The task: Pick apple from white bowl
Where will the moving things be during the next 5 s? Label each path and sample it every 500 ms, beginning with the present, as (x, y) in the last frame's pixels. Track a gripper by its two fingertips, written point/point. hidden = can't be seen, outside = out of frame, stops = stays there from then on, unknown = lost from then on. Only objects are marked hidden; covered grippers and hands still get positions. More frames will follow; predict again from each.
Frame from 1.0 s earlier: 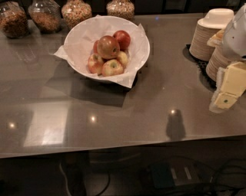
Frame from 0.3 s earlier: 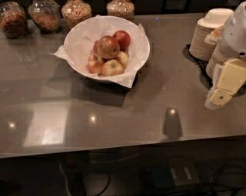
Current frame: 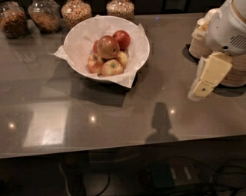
robot gripper: (194, 98)/(194, 35) (164, 84)/(174, 26) (143, 76)/(158, 24) (126, 71)/(142, 25) (110, 65)/(127, 25) (104, 61)/(121, 27) (101, 59)/(116, 28) (101, 59)/(115, 29) (100, 60)/(114, 31) (99, 61)/(112, 33) (100, 60)/(113, 35)

